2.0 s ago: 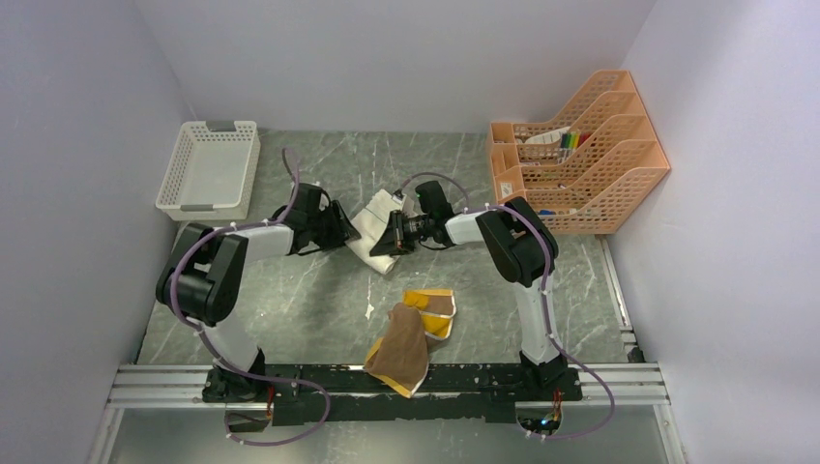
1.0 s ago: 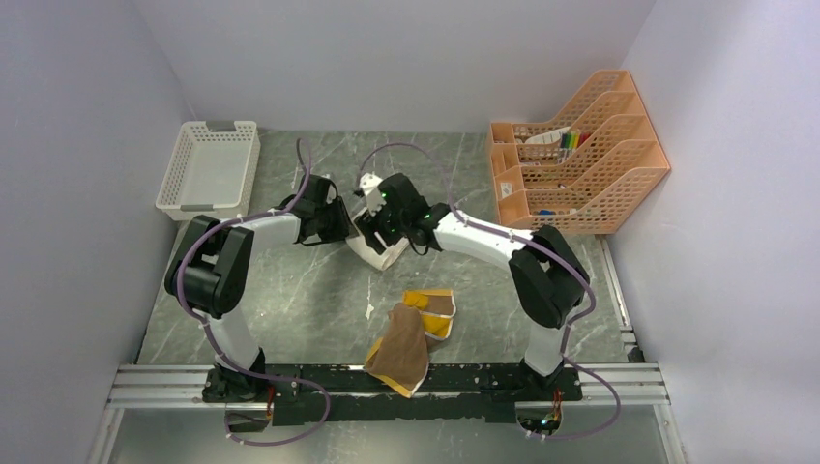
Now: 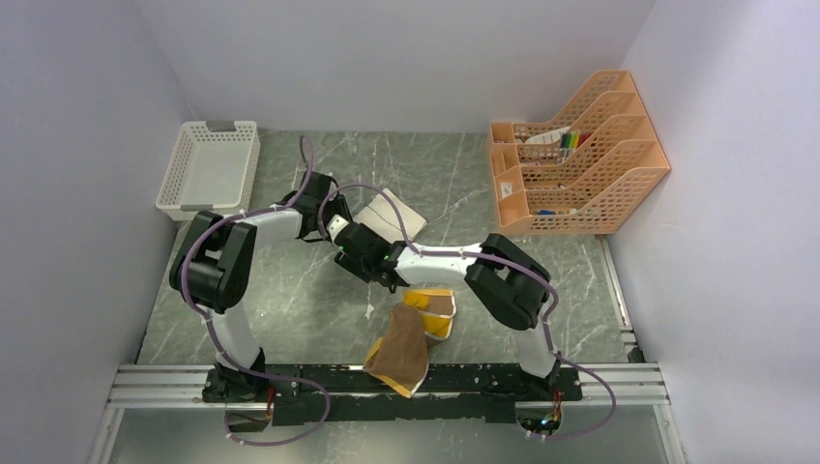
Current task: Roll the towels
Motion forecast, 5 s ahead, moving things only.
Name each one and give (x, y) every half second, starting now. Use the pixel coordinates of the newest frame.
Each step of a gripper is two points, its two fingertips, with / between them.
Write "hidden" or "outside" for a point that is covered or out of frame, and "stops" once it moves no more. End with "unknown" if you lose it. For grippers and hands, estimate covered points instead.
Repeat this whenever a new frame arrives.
robot's left gripper: (350, 236)/(359, 233) (348, 235)/(358, 232) (325, 217)/(343, 208) (310, 214)/(331, 201) (331, 234)/(348, 222) (330, 238)/(347, 226) (348, 241)/(362, 229) (355, 237)/(367, 226) stops
robot's right gripper: (364, 264)/(376, 249) (368, 258)/(371, 255) (365, 256)/(368, 254) (368, 251)/(370, 250) (368, 256)/(370, 256) (373, 254)/(376, 255) (374, 255)/(377, 256) (372, 253)/(378, 254) (382, 239)/(397, 230) (366, 252)/(381, 236) (367, 254)/(380, 241)

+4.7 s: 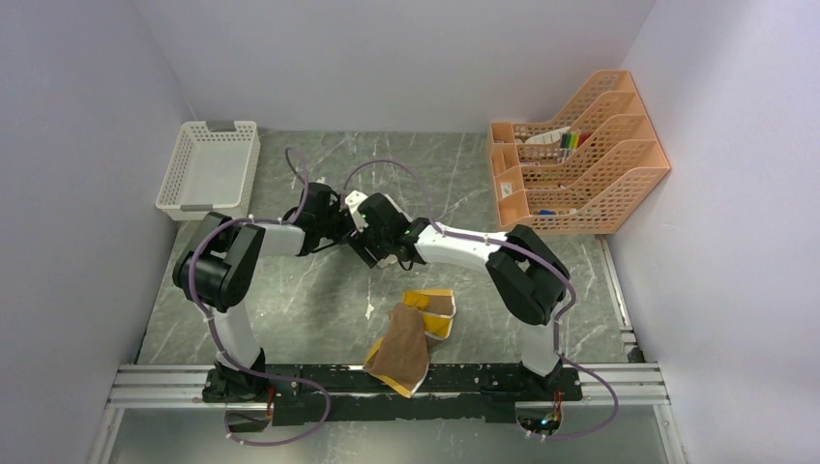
robot's left gripper: (358, 232)/(371, 224) (357, 232)/(371, 223) (343, 232)/(357, 223) (324, 218)/(339, 207) (342, 230)/(357, 221) (355, 221)/(370, 211) (363, 219)/(377, 210) stops
robot's right gripper: (363, 255)/(378, 239) (370, 251)/(382, 240) (368, 246)/(376, 239) (371, 240)/(377, 235) (379, 232)/(383, 233) (380, 230)/(385, 231) (380, 228)/(388, 228) (374, 215)/(388, 203) (370, 237)/(383, 222) (377, 244)/(389, 229) (381, 242)/(390, 231)

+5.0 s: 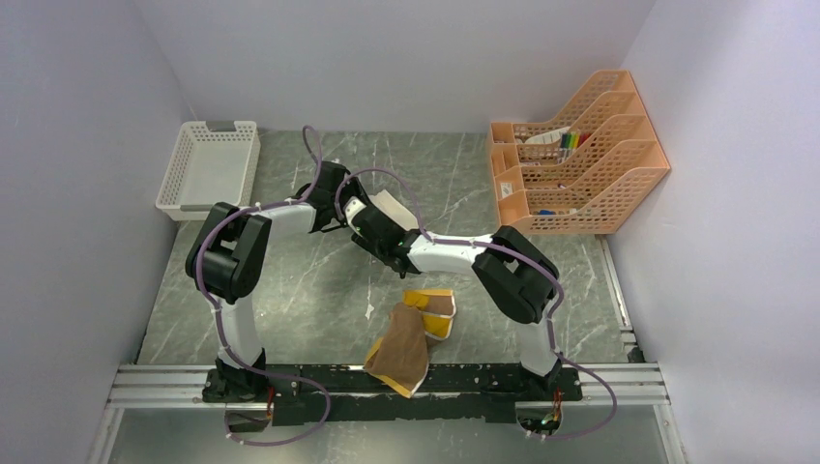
robot's left gripper: (363, 219)/(378, 211) (358, 217)/(374, 209) (338, 201)/(355, 191) (356, 216)/(373, 207) (369, 213)/(384, 204) (375, 211)/(390, 203) (378, 207)/(393, 200) (378, 206)/(394, 200) (378, 206)/(394, 200) (376, 206)/(392, 199) (362, 200)/(382, 190)
robot's right gripper: (381, 242)/(390, 232) (380, 242)/(389, 233) (384, 233)/(392, 227) (396, 225)/(402, 224) (395, 225)/(403, 224) (393, 219)/(407, 212) (385, 220)/(400, 207) (388, 229)/(403, 216) (393, 230)/(407, 218) (396, 228)/(406, 220) (399, 226)/(409, 219)

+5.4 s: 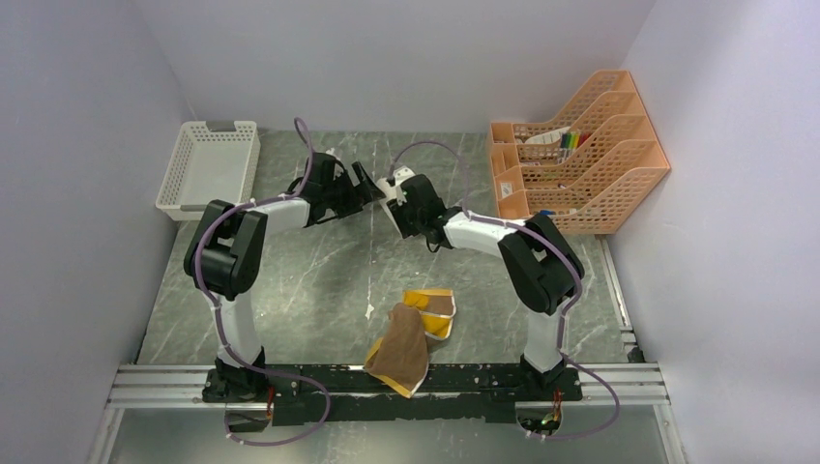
white towel: (397, 208) (400, 208) (404, 209) (405, 210) (405, 209) hidden hidden hidden (209, 163) stops
robot's left gripper: (361, 208)/(384, 195) (375, 212)/(396, 198) (387, 203)/(409, 190) (395, 202)/(420, 191) (397, 203)/(409, 198) (354, 180)/(370, 177) (254, 108)/(275, 109) (180, 114)/(202, 116) (195, 142)/(214, 145) (190, 139)/(223, 148) (191, 89)/(228, 100)
robot's right gripper: (400, 224)/(410, 218) (402, 224)/(412, 219) (407, 222)/(416, 219) (408, 222)/(416, 219) (408, 217)/(418, 214) (430, 192)/(450, 186) (428, 199)/(448, 192) (428, 203)/(447, 195) (428, 210)/(446, 202) stops

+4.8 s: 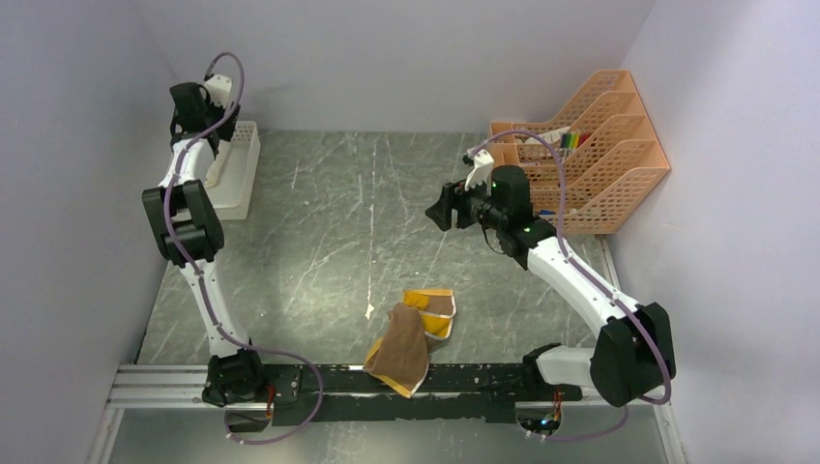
brown and yellow towel: (411, 340) (411, 340) (411, 340) (411, 340) (411, 340) (411, 340) (411, 339) (410, 337) (408, 335) (411, 302) (418, 225)
robot's left gripper: (189, 112)/(225, 124) (216, 111)/(238, 113) (240, 159)/(241, 159) (229, 165)/(230, 165) (215, 159)/(225, 160) (273, 61)/(311, 74) (311, 141)/(339, 152) (326, 132)/(347, 160) (352, 158)/(356, 192) (328, 121)/(356, 145) (309, 92)/(341, 125)
robot's right gripper: (427, 211)/(445, 203) (426, 211)/(445, 204) (426, 211)/(445, 203) (425, 213)/(443, 205) (411, 227)/(437, 213) (418, 245)/(447, 236) (437, 299)/(464, 299) (436, 312)/(452, 311) (441, 308)/(441, 308) (424, 259)/(424, 259) (431, 135)/(431, 135)

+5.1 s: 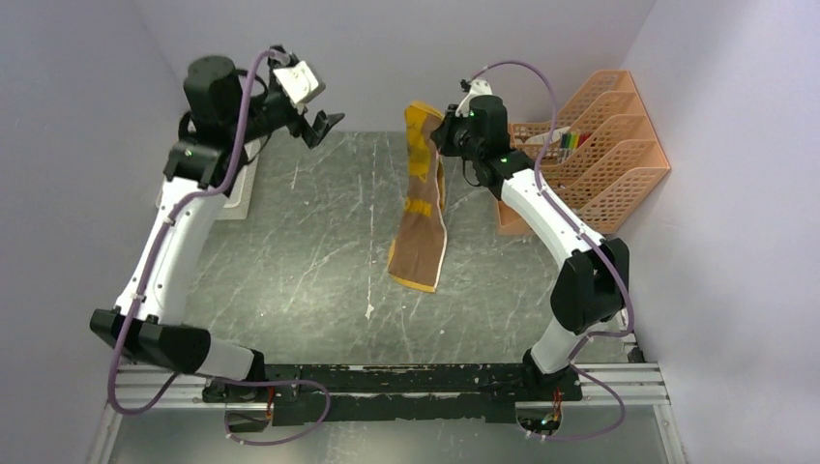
brown and yellow towel: (420, 204) (419, 195) (419, 175) (420, 171) (413, 173) (399, 181) (387, 189) (381, 194) (381, 194) (374, 188) (355, 173)
robot's left gripper: (315, 73)/(343, 115) (349, 106)/(364, 145) (254, 64)/(296, 76) (336, 132)/(357, 163) (295, 85)/(332, 104) (237, 114)/(280, 109) (272, 173)/(304, 168) (292, 194)/(315, 184) (303, 199)/(320, 189) (315, 192)/(316, 191) (230, 84)/(231, 83)
robot's right gripper: (432, 134)/(432, 134) (431, 123)/(431, 123) (432, 99)/(432, 99) (432, 103)/(432, 103) (428, 73)/(428, 73) (339, 174)/(360, 150) (402, 138)/(428, 127) (410, 157)/(435, 147) (410, 158)/(435, 148) (415, 157)/(440, 148) (420, 156)/(444, 147)

